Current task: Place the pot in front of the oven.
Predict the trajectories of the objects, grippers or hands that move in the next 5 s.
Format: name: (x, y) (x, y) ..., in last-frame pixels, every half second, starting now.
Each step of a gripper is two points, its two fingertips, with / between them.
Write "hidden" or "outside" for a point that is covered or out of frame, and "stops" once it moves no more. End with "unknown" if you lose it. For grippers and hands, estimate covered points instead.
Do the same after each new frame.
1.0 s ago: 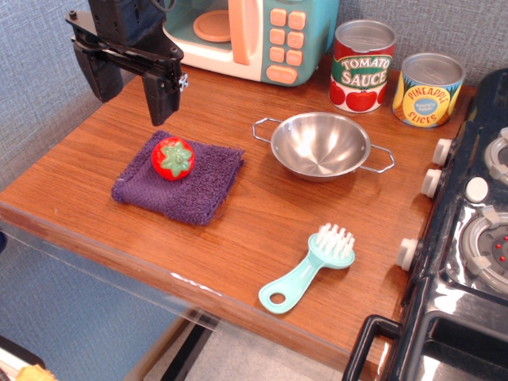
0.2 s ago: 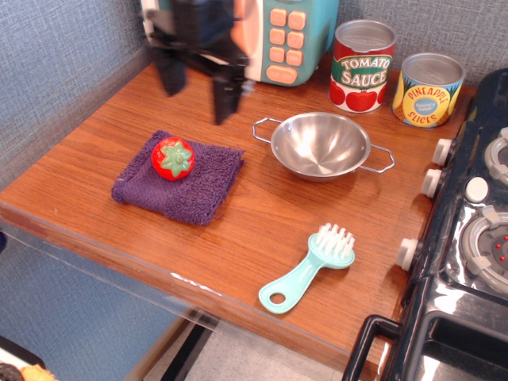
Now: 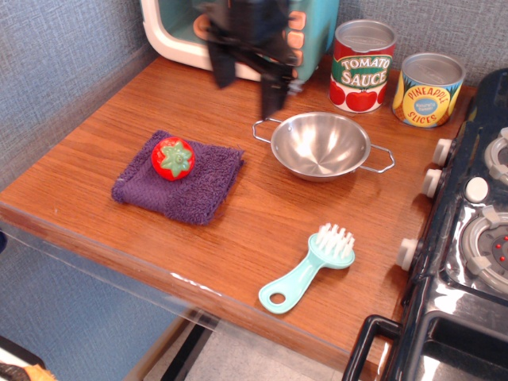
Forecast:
silver two-handled pot: (321, 146) (320, 146) (319, 147) (315, 149) (307, 150) (293, 123) (218, 23) (150, 47) (141, 97) stops
black robot gripper: (225, 85)/(271, 115) (284, 124)/(318, 156) (290, 164)/(318, 198) (301, 171)/(326, 209) (307, 175)/(323, 200) (300, 133)/(312, 151) (237, 21)/(247, 36) (163, 43)/(176, 58) (155, 92)/(167, 108) (154, 92)/(175, 109) (141, 67)/(181, 87)

